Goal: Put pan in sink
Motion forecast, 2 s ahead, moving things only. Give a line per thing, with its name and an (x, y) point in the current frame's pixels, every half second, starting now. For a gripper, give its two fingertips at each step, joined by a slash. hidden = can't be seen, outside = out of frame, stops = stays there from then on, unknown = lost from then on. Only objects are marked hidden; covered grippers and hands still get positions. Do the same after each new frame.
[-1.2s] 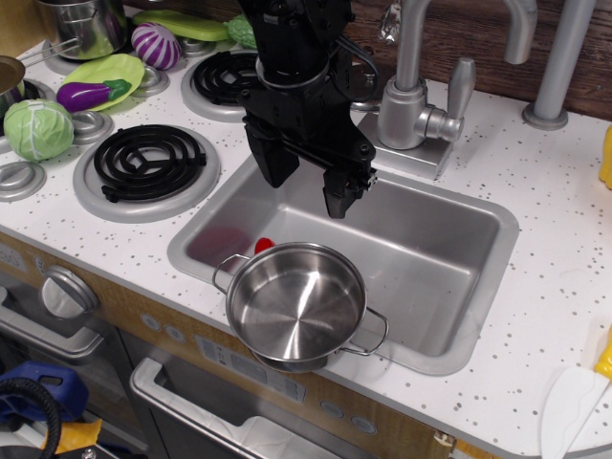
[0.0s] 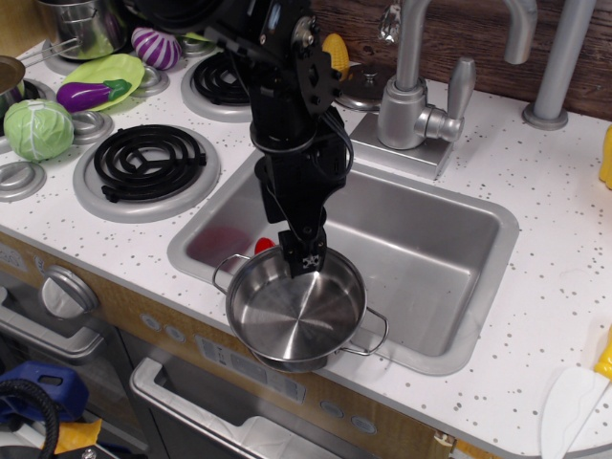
steel two-handled pan: (297, 306) (297, 306) (300, 305) (316, 262) (342, 229)
black robot gripper: (276, 223)/(306, 273) (284, 251)/(305, 293) (287, 265)/(299, 288) (304, 229)/(312, 241) (329, 200)/(338, 210)

